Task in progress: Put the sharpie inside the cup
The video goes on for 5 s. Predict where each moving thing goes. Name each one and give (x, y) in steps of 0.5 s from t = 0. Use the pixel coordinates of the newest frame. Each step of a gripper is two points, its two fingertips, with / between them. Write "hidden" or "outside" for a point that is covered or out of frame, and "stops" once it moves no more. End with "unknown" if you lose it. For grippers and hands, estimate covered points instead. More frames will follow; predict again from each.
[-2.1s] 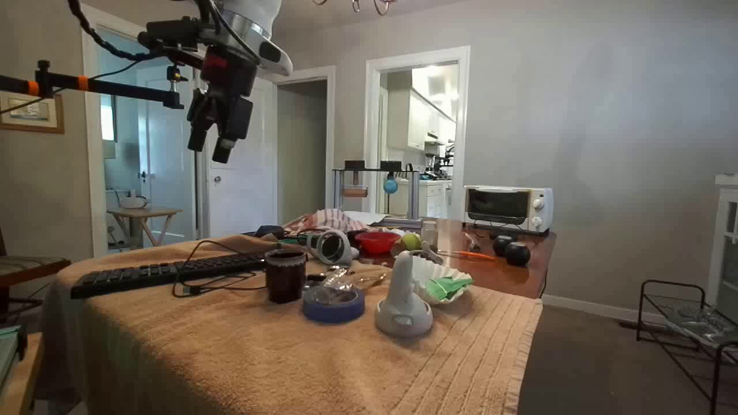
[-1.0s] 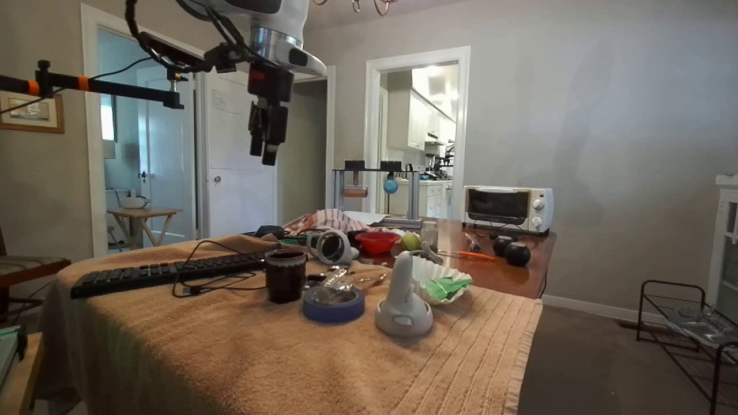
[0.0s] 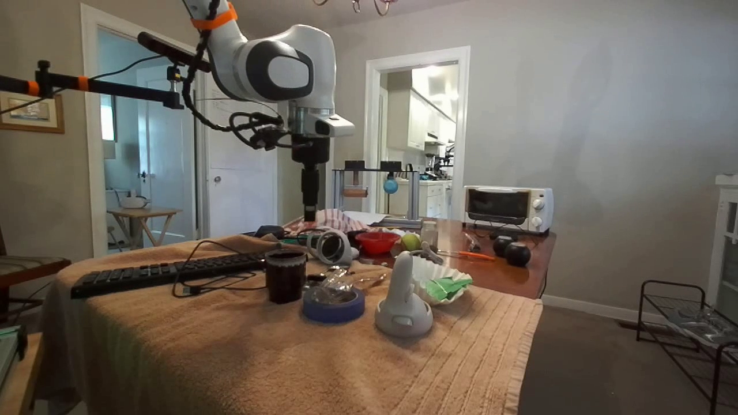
sharpie marker: (314, 278) (314, 278) (314, 278) (314, 278) (314, 278) (314, 278) (314, 278) (313, 278) (312, 276) (323, 256) (338, 222)
gripper: (311, 221)/(310, 207) (328, 243)/(328, 228) (331, 254)/(333, 239) (326, 266)/(328, 251) (326, 275)/(329, 260) (326, 278)/(328, 266) (325, 281)/(327, 270) (325, 283)/(327, 275) (325, 281)/(326, 278) (336, 259)/(335, 257) (374, 204)/(373, 202)

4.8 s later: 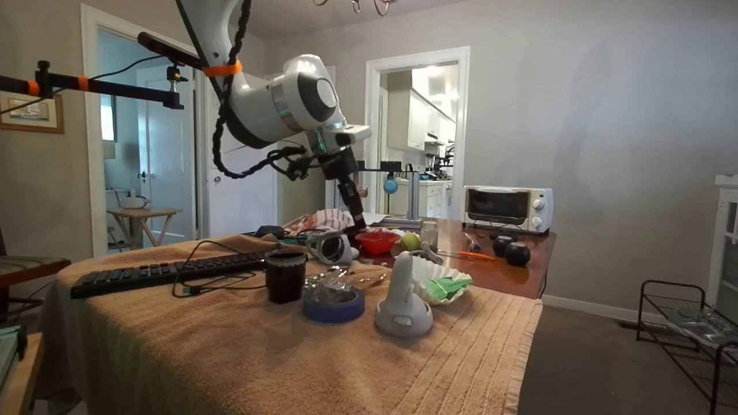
sharpie marker: (339, 233) (337, 206) (333, 183) (322, 188) (312, 193) (304, 200) (302, 214) (300, 227) (301, 236) (299, 246) (292, 261)
gripper: (361, 229)/(360, 227) (385, 172)/(382, 172) (355, 165)/(352, 165) (317, 183)/(314, 183) (324, 175)/(321, 175) (330, 176)/(327, 176) (326, 189)/(323, 189) (320, 201)/(317, 200) (320, 211)/(318, 210) (319, 220)/(316, 219) (322, 219)/(311, 217)

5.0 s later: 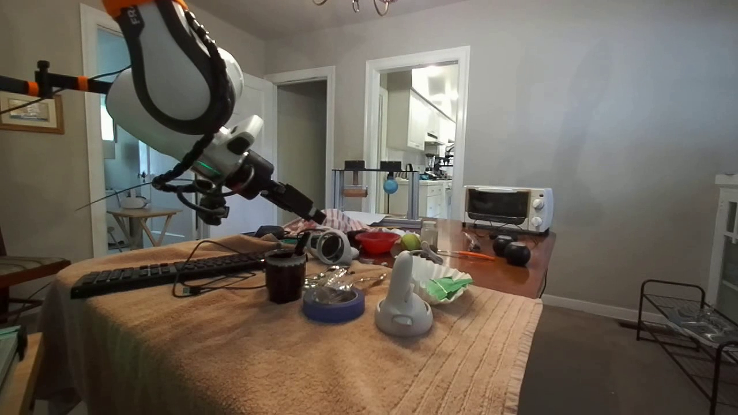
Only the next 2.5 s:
gripper: (322, 219)/(311, 217) (325, 200)/(307, 197) (327, 211)/(302, 207) (324, 236)/(297, 229) (311, 241)/(283, 230) (301, 245)/(272, 232)

